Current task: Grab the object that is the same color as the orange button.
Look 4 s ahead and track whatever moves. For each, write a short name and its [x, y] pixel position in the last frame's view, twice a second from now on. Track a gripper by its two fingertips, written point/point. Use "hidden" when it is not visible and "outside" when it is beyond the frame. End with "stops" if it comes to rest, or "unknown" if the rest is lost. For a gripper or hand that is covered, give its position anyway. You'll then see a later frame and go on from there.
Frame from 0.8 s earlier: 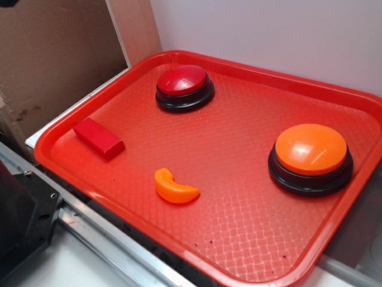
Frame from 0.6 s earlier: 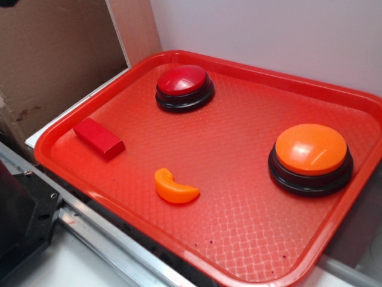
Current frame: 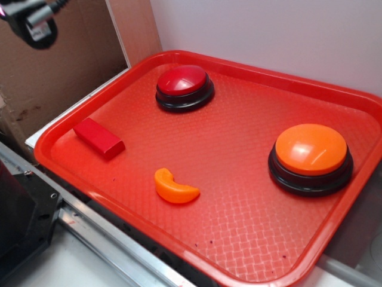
orange curved toy fruit slice: [175, 188] [175, 188] [175, 188] [175, 188] [176, 185] [178, 182] [170, 175] [144, 147] [117, 103]
robot's right gripper: [27, 18]/[52, 39] [97, 77]/[108, 110] [149, 128]/[148, 167] [179, 163]/[172, 203] [190, 181]/[181, 217] [193, 183]/[189, 205] [186, 180]/[183, 201] [161, 145]/[165, 164] [127, 80]/[141, 89]

